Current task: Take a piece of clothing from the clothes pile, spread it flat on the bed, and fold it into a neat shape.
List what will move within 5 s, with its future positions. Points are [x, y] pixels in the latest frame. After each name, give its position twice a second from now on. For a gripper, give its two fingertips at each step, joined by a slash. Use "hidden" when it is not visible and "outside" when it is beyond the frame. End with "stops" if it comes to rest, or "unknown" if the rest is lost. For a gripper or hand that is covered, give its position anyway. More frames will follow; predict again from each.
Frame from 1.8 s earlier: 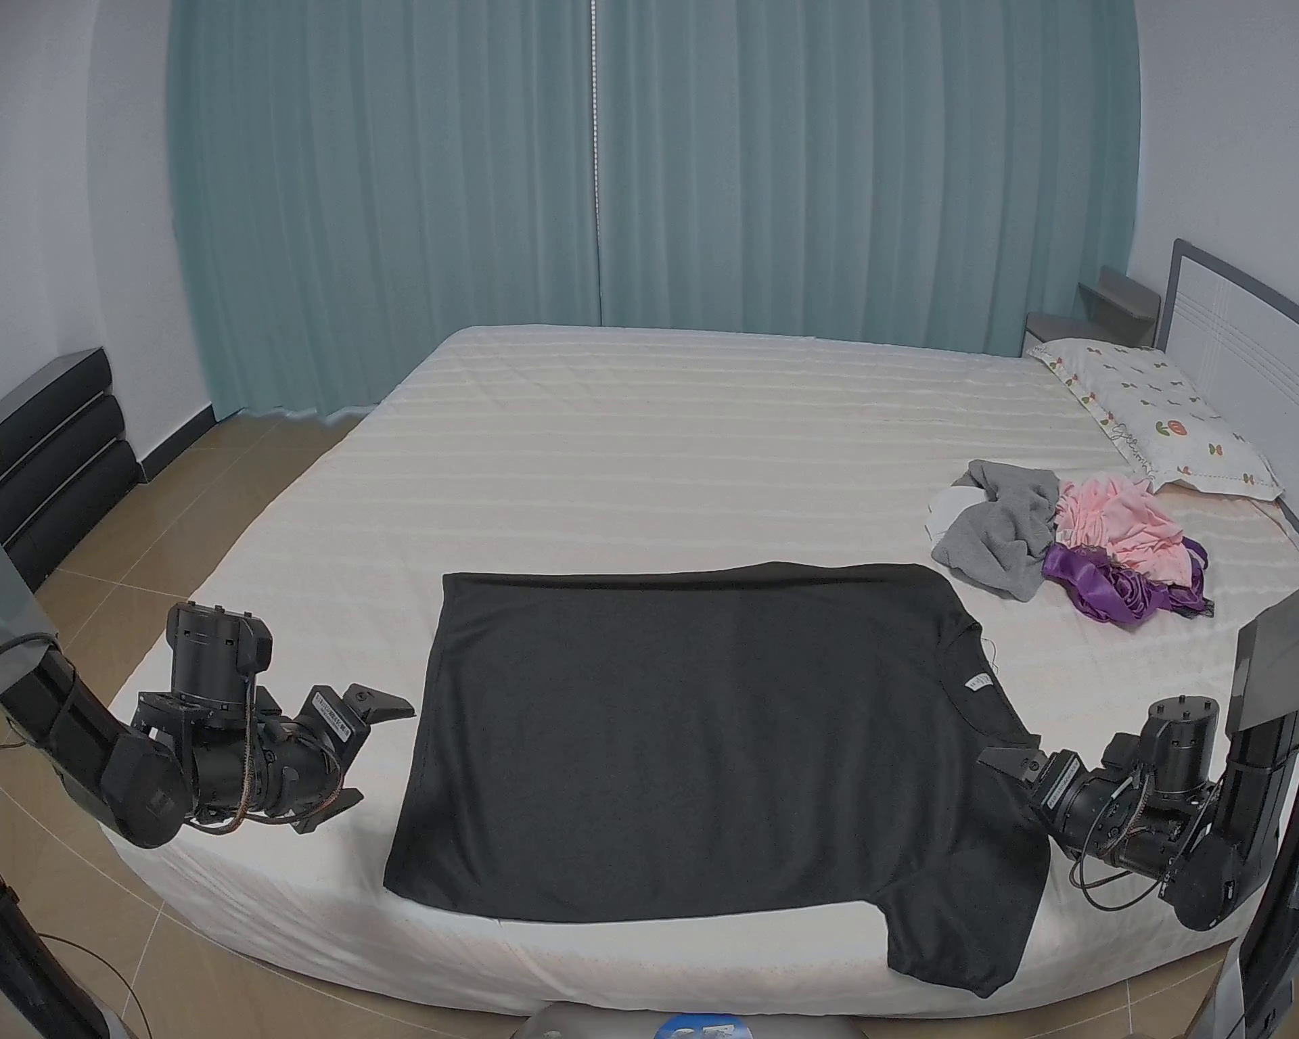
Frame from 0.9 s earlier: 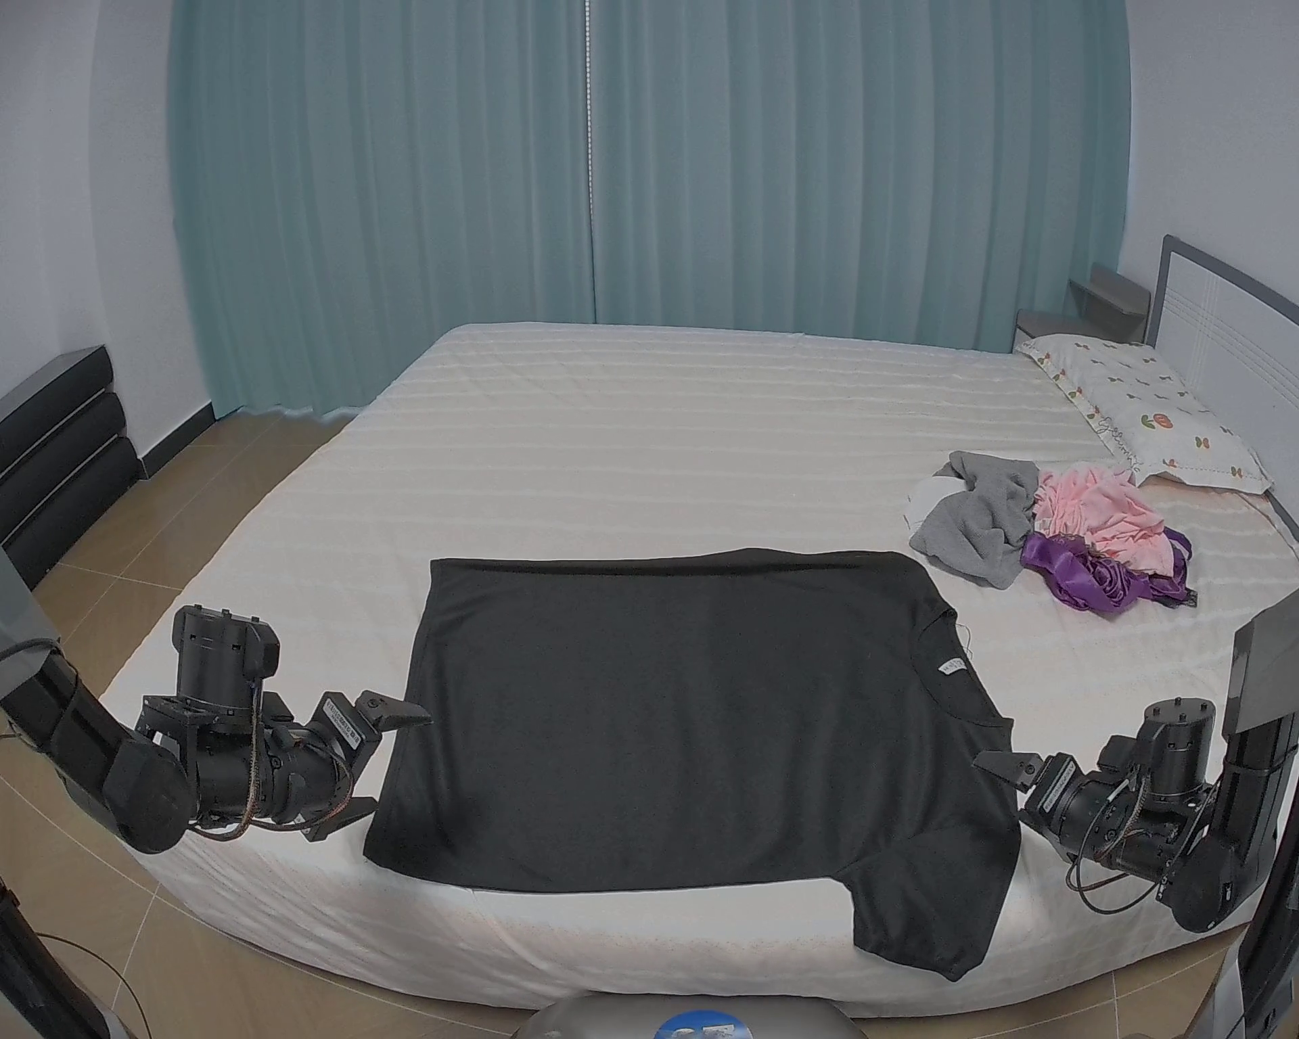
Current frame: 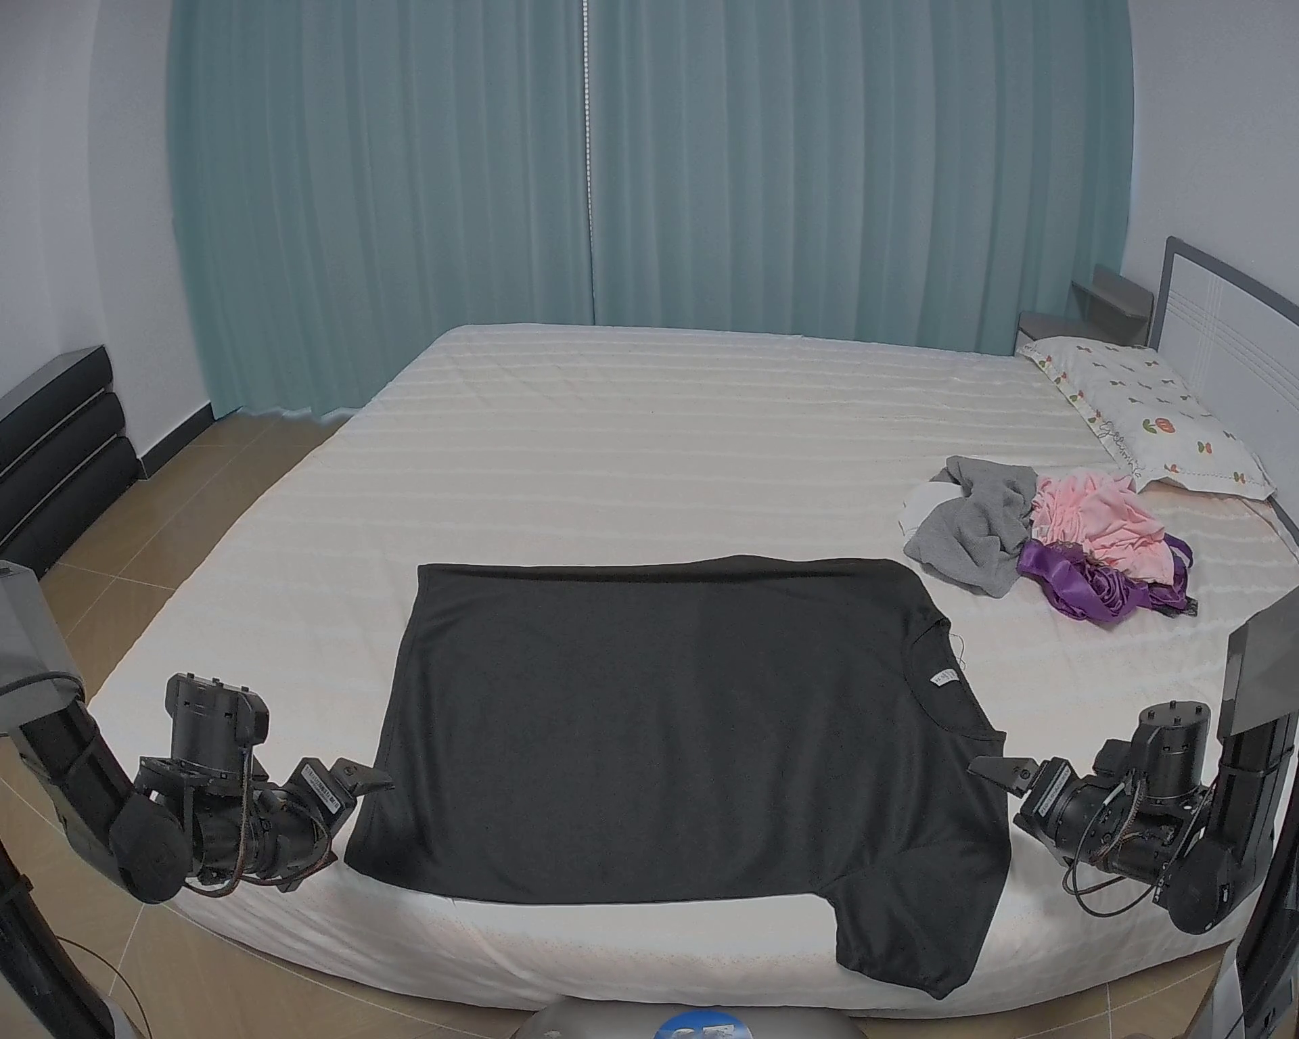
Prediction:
robot's left gripper: [334, 851]/[388, 781] [341, 867]/[397, 803] [352, 866]/[356, 863] [342, 868]/[346, 865] [325, 878]/[387, 827] [353, 858]/[371, 843] [350, 851]/[354, 848] stops
robot's right gripper: [976, 767]/[1018, 818] [976, 767]/[1018, 819] [977, 767]/[1019, 819] [976, 767]/[1018, 819] [976, 767]/[1017, 819] [976, 767]/[1018, 819] [976, 771]/[1020, 821] [963, 811]/[1014, 852] [979, 802]/[997, 818] [989, 769]/[991, 771] [976, 747]/[1005, 777]

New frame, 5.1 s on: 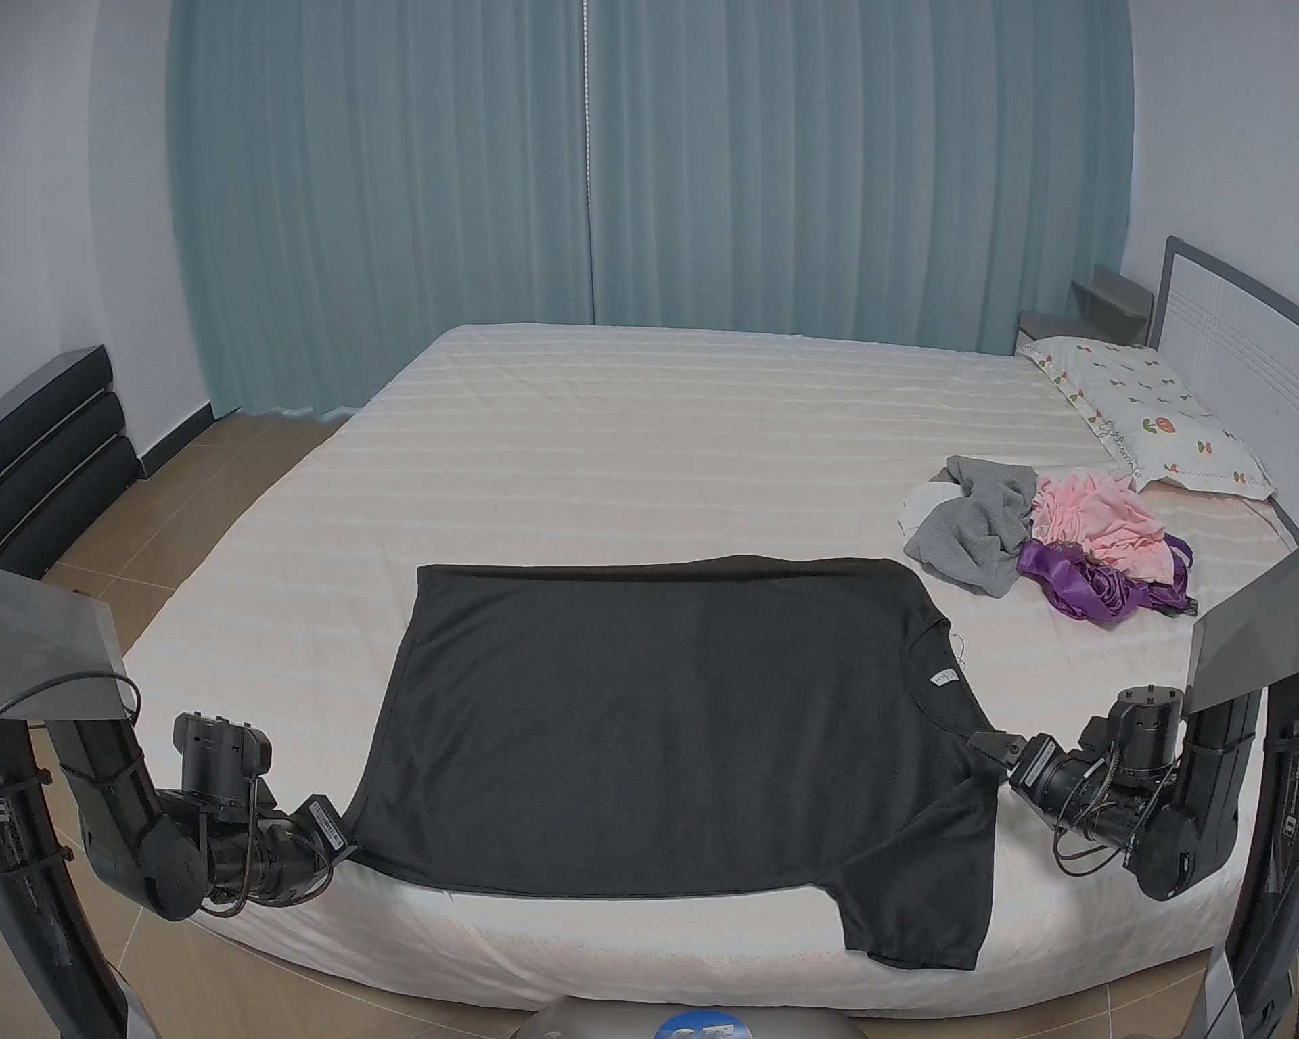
black T-shirt: [682, 737] [682, 737] [682, 737] [682, 737] [683, 736] [687, 735] [692, 735] [693, 750] [694, 777] [694, 799] [694, 818]
robot's left gripper: [353, 846]/[357, 842] [353, 845]/[357, 841] [353, 844]/[356, 840] [353, 843]/[357, 840] [353, 843]/[357, 840] [346, 842]/[350, 839] [331, 846]/[336, 843] [320, 859]/[325, 857] [308, 893]/[314, 892] [295, 921]/[301, 921] [287, 947]/[293, 947]
robot's right gripper: [975, 741]/[1016, 785] [973, 798]/[1018, 828] [946, 847]/[996, 874] [937, 840]/[985, 868] [971, 856]/[974, 857] [994, 873]/[997, 875] [1023, 878]/[1026, 878] [1038, 895]/[1041, 895] [1050, 919]/[1053, 919] [1057, 937]/[1060, 936] [1065, 960]/[1068, 958]

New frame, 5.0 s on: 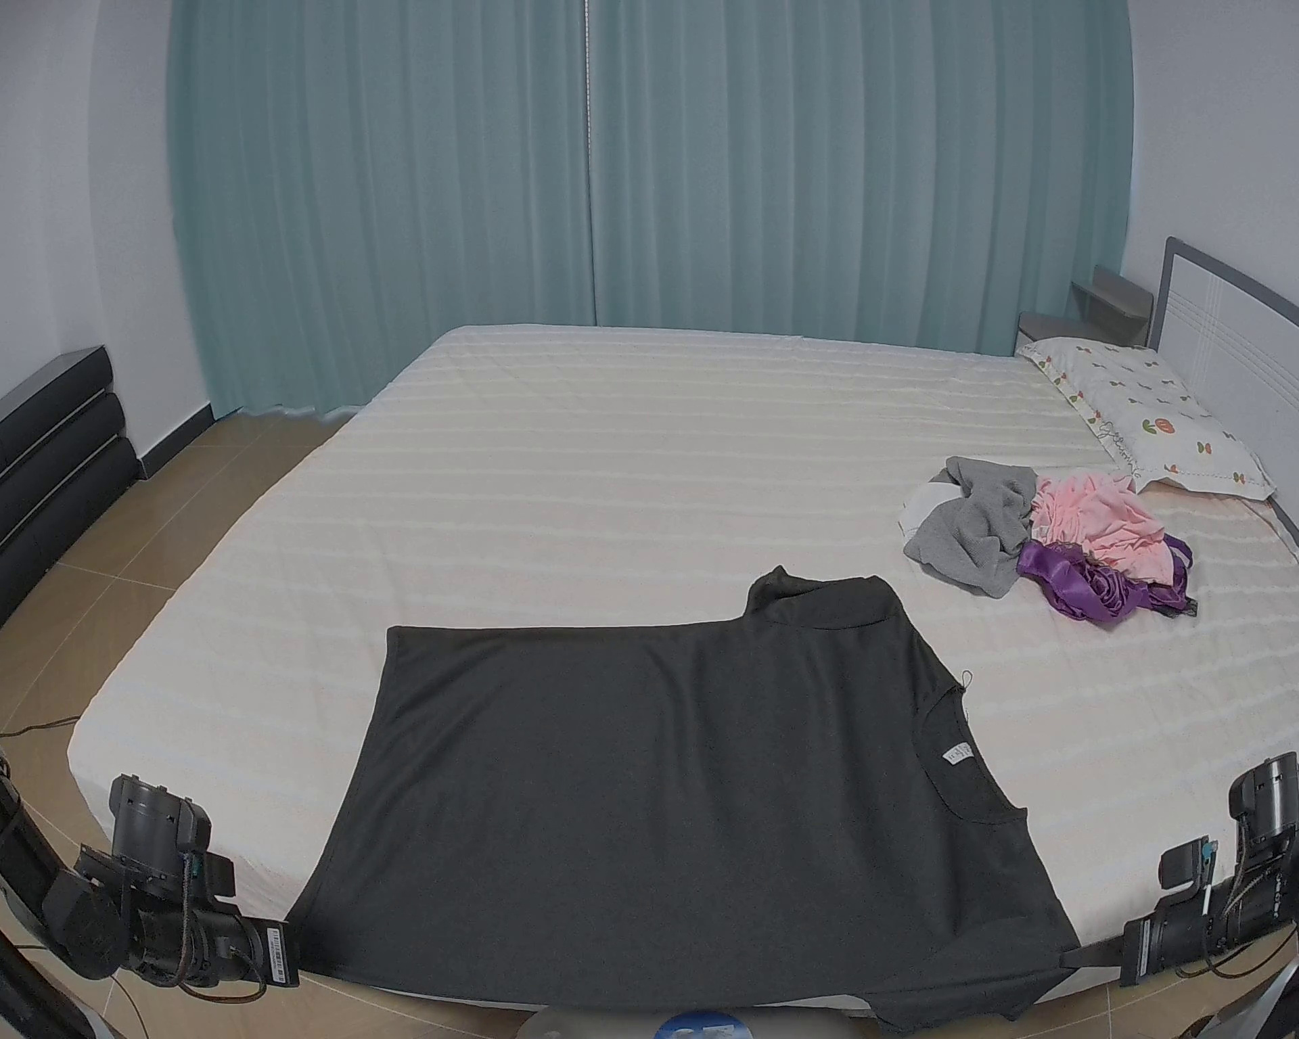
black T-shirt: [694, 818] [698, 791] [696, 780] [694, 774] [692, 767] stops
robot's left gripper: [287, 947]/[293, 947] [290, 876]/[296, 876] [295, 828]/[300, 827] [299, 817]/[304, 815] [315, 806]/[320, 805] [336, 801]/[341, 799] [354, 801]/[359, 800] [350, 791]/[355, 789] [335, 773]/[340, 771] [353, 783]/[366, 777] [317, 784]/[392, 746]
robot's right gripper: [1065, 960]/[1068, 958] [1071, 921]/[1074, 920] [1059, 851]/[1062, 851] [1041, 814]/[1044, 815] [1033, 804]/[1036, 804] [1012, 790]/[1015, 791] [989, 791]/[992, 792] [994, 761]/[997, 763] [994, 763]/[997, 764] [971, 760]/[976, 762] [952, 749]/[1005, 779]

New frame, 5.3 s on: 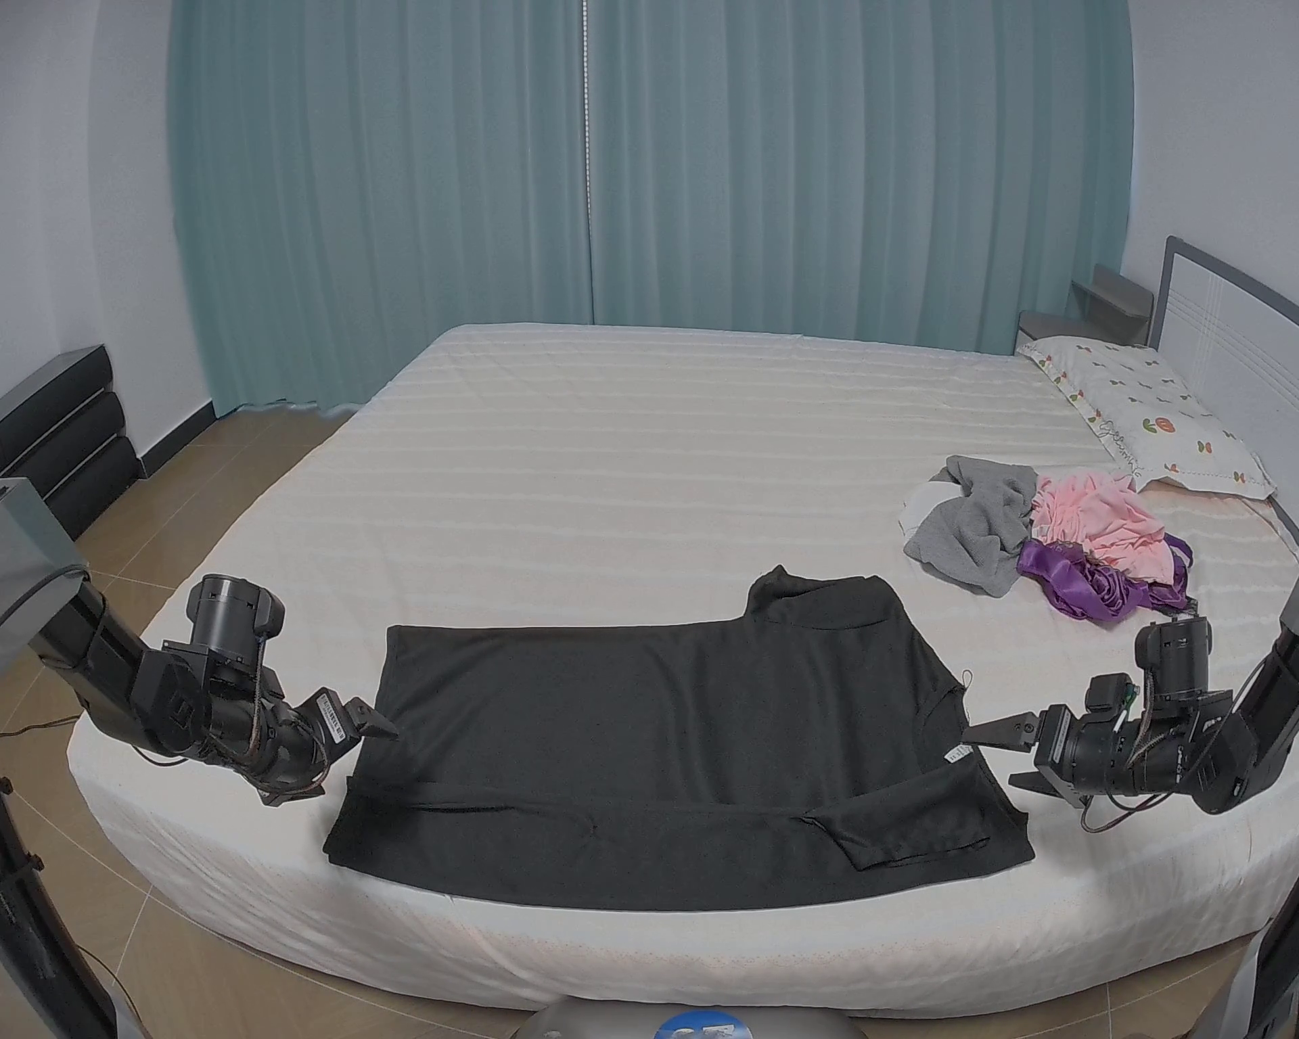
robot's left gripper: [323, 786]/[394, 734] [361, 790]/[429, 732] [347, 755]/[399, 686] [346, 780]/[406, 718] [374, 757]/[377, 754] [368, 757]/[371, 753] [363, 759]/[370, 751] [342, 791]/[391, 721] [336, 785]/[381, 711] stops
robot's right gripper: [966, 739]/[1012, 780] [967, 749]/[1007, 803] [968, 758]/[1007, 812] [967, 765]/[1007, 818] [965, 769]/[1006, 821] [959, 777]/[1001, 828] [948, 786]/[996, 835] [922, 795]/[975, 850] [905, 720]/[941, 791] [920, 721]/[956, 786] [960, 684]/[987, 759]

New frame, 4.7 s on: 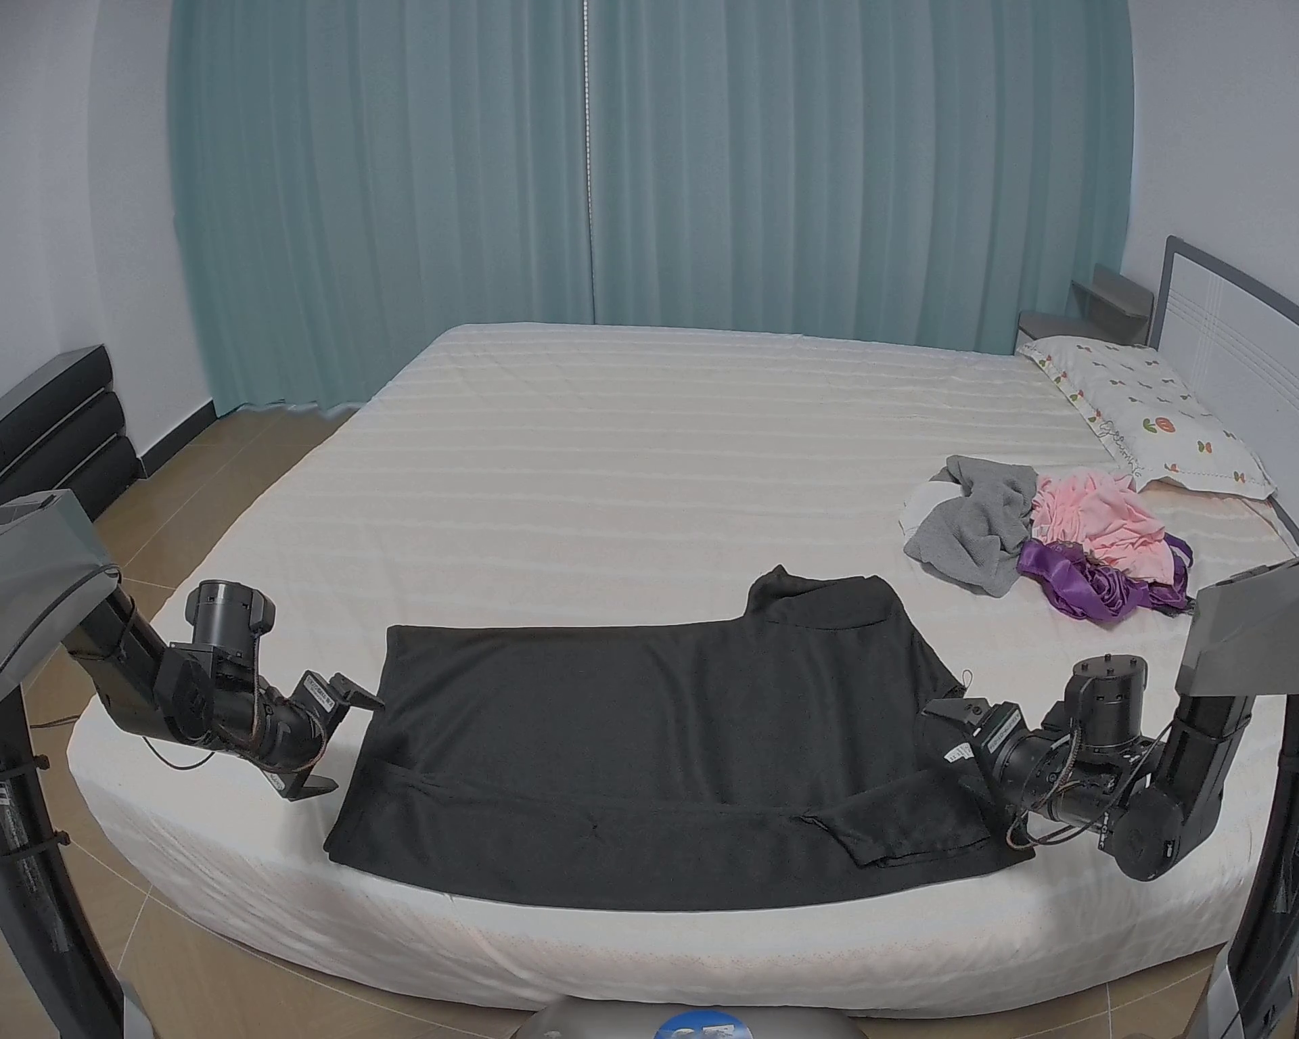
black T-shirt: [688, 761] [688, 765] [688, 783] stops
robot's left gripper: [335, 780]/[381, 707] [331, 778]/[377, 704] [328, 774]/[374, 700] [326, 757]/[374, 684] [346, 647]/[399, 582] [369, 645]/[426, 594] [374, 656]/[429, 606] [387, 639]/[390, 636] stops
robot's right gripper: [930, 711]/[963, 780] [967, 678]/[993, 754] [969, 680]/[995, 755] [967, 692]/[994, 766] [962, 703]/[989, 777] [959, 707]/[987, 780] [956, 709]/[984, 781] [956, 708]/[985, 780] [954, 694]/[985, 763] [919, 631]/[962, 688] [873, 602]/[931, 635]

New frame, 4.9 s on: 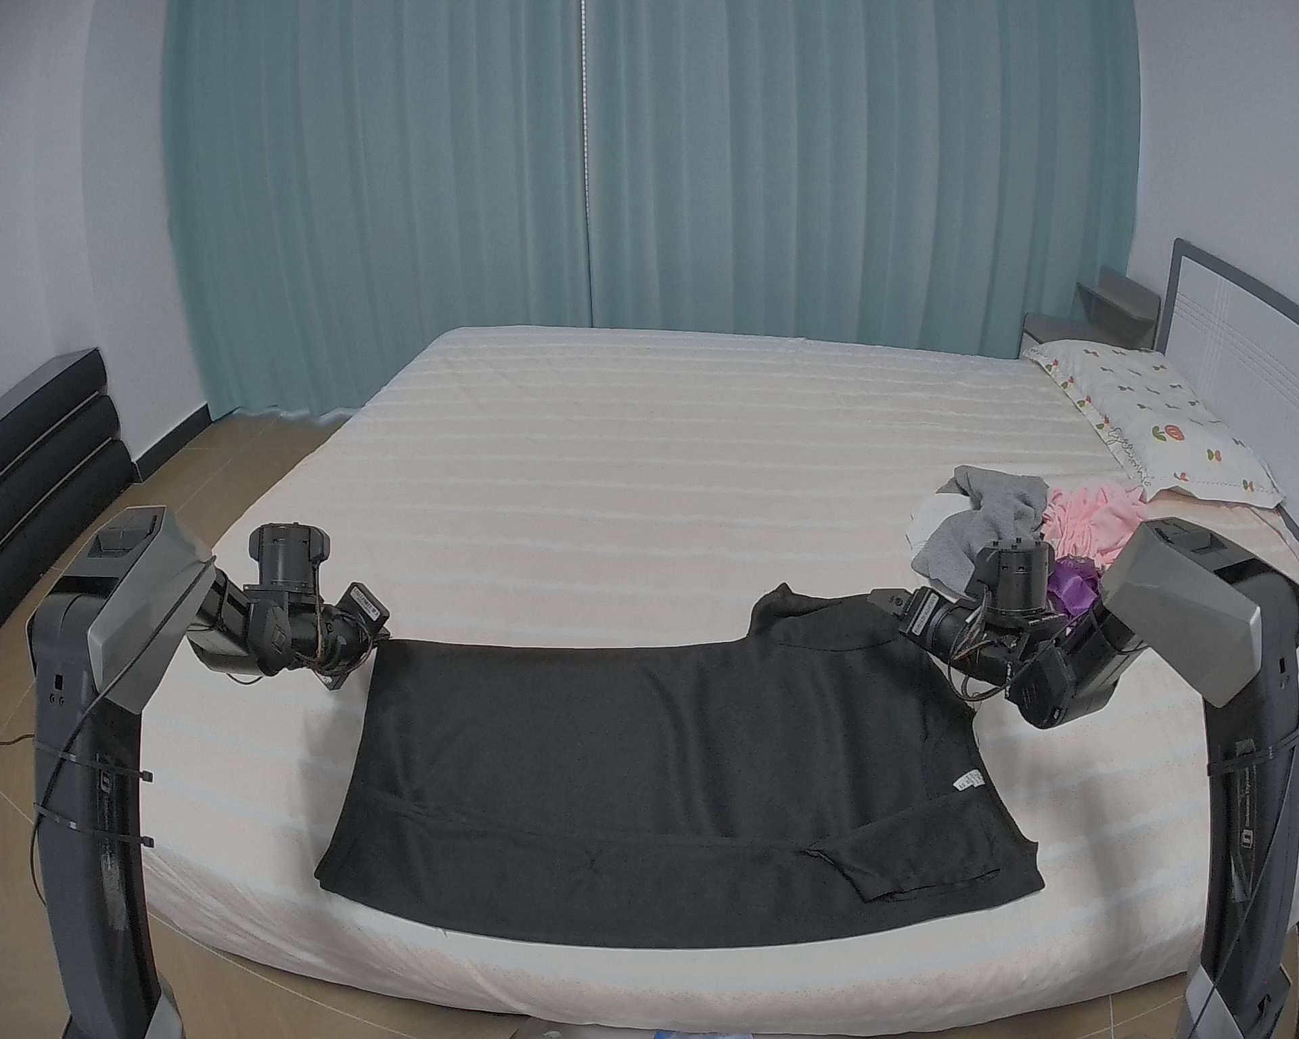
black T-shirt: [688, 785] [688, 785] [688, 785] [686, 781] [684, 777] [682, 771] [684, 788] [686, 803] [686, 817] stops
robot's left gripper: [382, 635]/[385, 632] [384, 639]/[386, 636] [384, 639]/[386, 635] [378, 628]/[380, 625] [368, 619]/[370, 615] [365, 614]/[368, 610] [362, 641]/[365, 637] [349, 667]/[352, 664] [338, 719]/[341, 716] [336, 763]/[340, 760] [338, 779]/[342, 776]
robot's right gripper: [877, 599]/[933, 637] [871, 603]/[926, 627] [898, 624]/[902, 625] [917, 613]/[919, 615] [928, 593]/[931, 595] [946, 589]/[949, 592] [946, 632]/[948, 633] [965, 661]/[968, 663] [984, 705]/[986, 707] [987, 750]/[989, 751] [979, 779]/[982, 781]

